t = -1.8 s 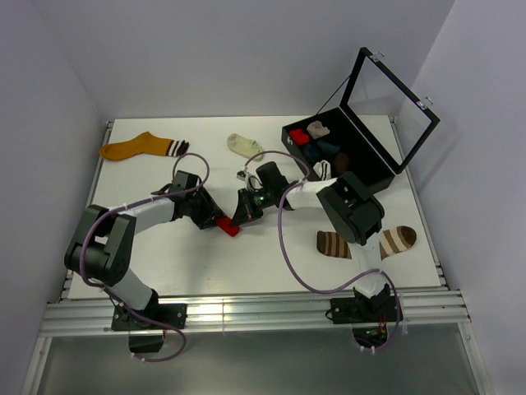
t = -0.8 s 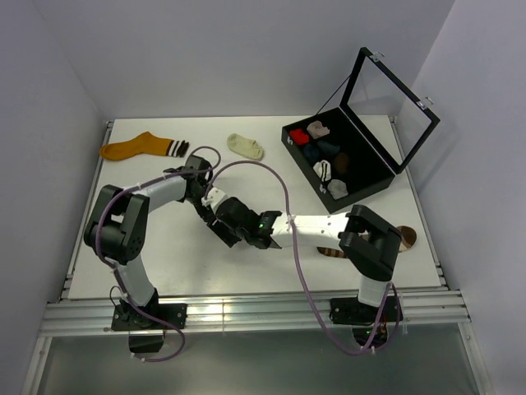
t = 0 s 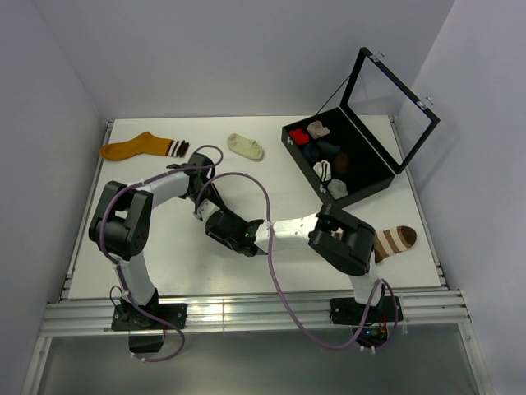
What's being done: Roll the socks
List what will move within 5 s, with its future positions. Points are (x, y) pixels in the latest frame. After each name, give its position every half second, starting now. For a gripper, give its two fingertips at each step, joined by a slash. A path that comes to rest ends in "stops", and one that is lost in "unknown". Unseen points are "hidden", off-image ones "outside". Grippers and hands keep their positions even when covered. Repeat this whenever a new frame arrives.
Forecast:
robot's left gripper: (221, 222)/(228, 217) (217, 220)/(229, 212) (169, 171)/(181, 160) (134, 178)/(152, 167) (143, 203)/(166, 192) stops
robot's right gripper: (227, 235)/(235, 224) (233, 230)/(234, 228) (260, 223)/(263, 220) (319, 171)/(322, 171) (351, 180)/(355, 181) (350, 183)/(354, 183) (354, 183)/(358, 183) (357, 181)/(361, 181) (353, 189)/(357, 189) (351, 189)/(357, 190) (353, 176)/(362, 178)

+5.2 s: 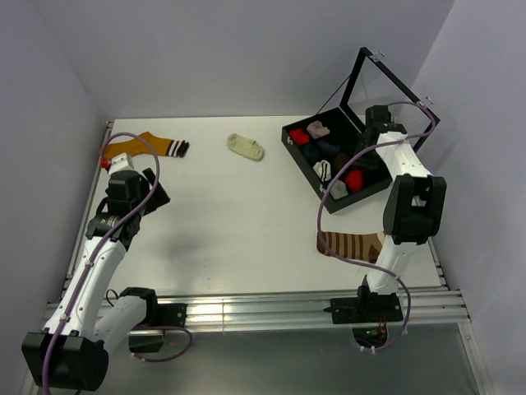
pale green ankle sock: (245, 147) (245, 147) (245, 147) (245, 147) (245, 147) (245, 147) (245, 147) (245, 147) (244, 160) (240, 193) (234, 215)
robot's left gripper: (141, 202)/(163, 191) (141, 202)/(163, 191) (141, 202)/(164, 191) (141, 201)/(163, 190) (143, 199)/(166, 189) (155, 189)/(176, 180) (203, 161)/(221, 156) (251, 146)/(260, 146) (256, 156)/(263, 156) (243, 202)/(248, 201) (235, 197)/(245, 197)
robot's right gripper: (357, 170)/(360, 171) (354, 189)/(356, 190) (352, 182)/(357, 183) (354, 172)/(356, 173) (353, 174)/(357, 176) (349, 120)/(361, 126) (321, 155)/(332, 160) (314, 172)/(325, 175) (312, 180)/(323, 183) (310, 183)/(321, 185) (286, 201)/(297, 200)

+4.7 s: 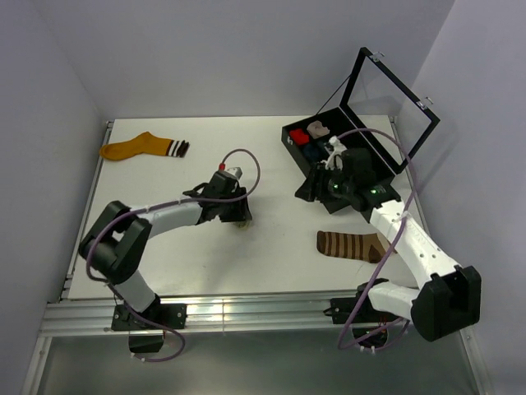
pale green ankle sock: (237, 216) (232, 214) (232, 214) (219, 210) hidden (220, 208) (221, 208) hidden (232, 218) stops
robot's left gripper: (240, 217)/(251, 217) (230, 194)/(237, 194) (222, 201)/(227, 200) (216, 191)/(232, 191) (228, 210)/(243, 214) (231, 217)/(241, 222) (235, 217)/(235, 217) (248, 222)/(248, 222) (245, 223)/(245, 223) (241, 223)/(241, 223) (239, 224)/(239, 224)
robot's right gripper: (296, 193)/(308, 194) (283, 202)/(294, 202) (283, 202)/(294, 202) (282, 203)/(293, 203) (281, 202)/(292, 201) (281, 201)/(292, 200) (282, 201)/(294, 200) (278, 203)/(289, 202) (262, 210)/(270, 210) (254, 221)/(259, 222) (245, 222)/(250, 223)

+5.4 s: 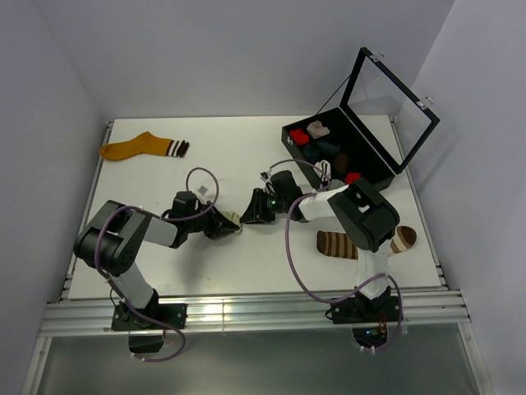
robot's left gripper: (238, 228)/(238, 228) (239, 228)/(239, 228) (238, 229)/(239, 227) (238, 213)/(245, 212) (247, 230)/(254, 232) (246, 228)/(253, 230) (239, 228)/(246, 230) (243, 231)/(243, 231) (239, 230)/(239, 230) (233, 231)/(233, 231) (232, 231)/(232, 231)

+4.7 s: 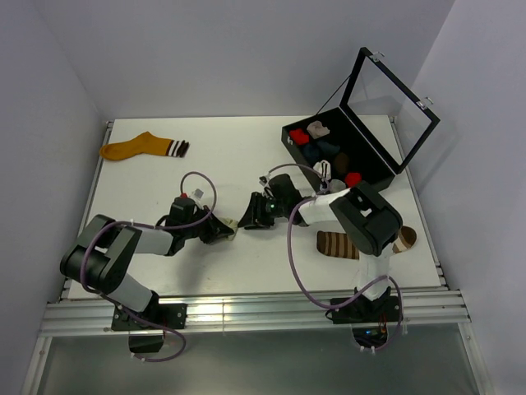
pale green ankle sock: (224, 227) (223, 228) (223, 228) (224, 226) (226, 223) hidden hidden hidden hidden (214, 233) (221, 229)
robot's left gripper: (232, 231)/(232, 231) (232, 231)/(232, 231) (229, 231)/(232, 229) (226, 219)/(236, 217) (242, 229)/(251, 231) (238, 231)/(244, 232) (239, 233)/(239, 233) (228, 234)/(228, 234) (224, 236)/(224, 236) stops
robot's right gripper: (238, 225)/(244, 227) (230, 226)/(234, 227) (233, 227)/(233, 227) (242, 223)/(242, 223) (245, 225)/(245, 225) (244, 225)/(244, 225) (241, 226)/(245, 227) (232, 215)/(240, 217) (229, 230)/(236, 230) (223, 231)/(228, 232) (224, 231)/(224, 231)

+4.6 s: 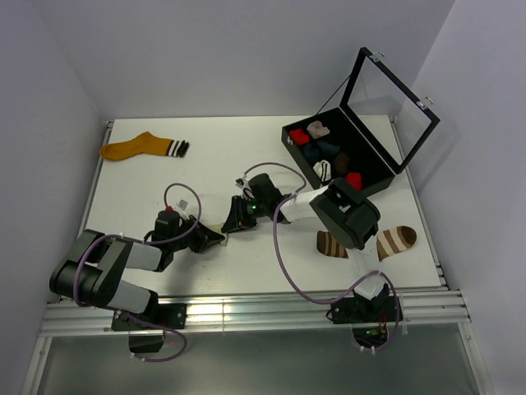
pale green ankle sock: (214, 233) (223, 228) (233, 222) (237, 221) (236, 219) (234, 218) (232, 220) stops
robot's left gripper: (224, 237)/(224, 237) (223, 235)/(228, 230) (221, 207)/(230, 202) (239, 216)/(248, 217) (245, 227)/(253, 230) (244, 227)/(250, 229) (243, 228)/(243, 228) (232, 229)/(232, 229) (233, 231)/(233, 231) (234, 230)/(234, 230) (222, 219)/(232, 214)
robot's right gripper: (222, 231)/(226, 232) (227, 228)/(227, 228) (248, 221)/(248, 221) (252, 221)/(252, 221) (251, 222)/(251, 222) (249, 222)/(249, 222) (248, 222)/(250, 223) (240, 212)/(248, 214) (235, 224)/(244, 226) (238, 222)/(238, 222) (240, 220)/(240, 220)

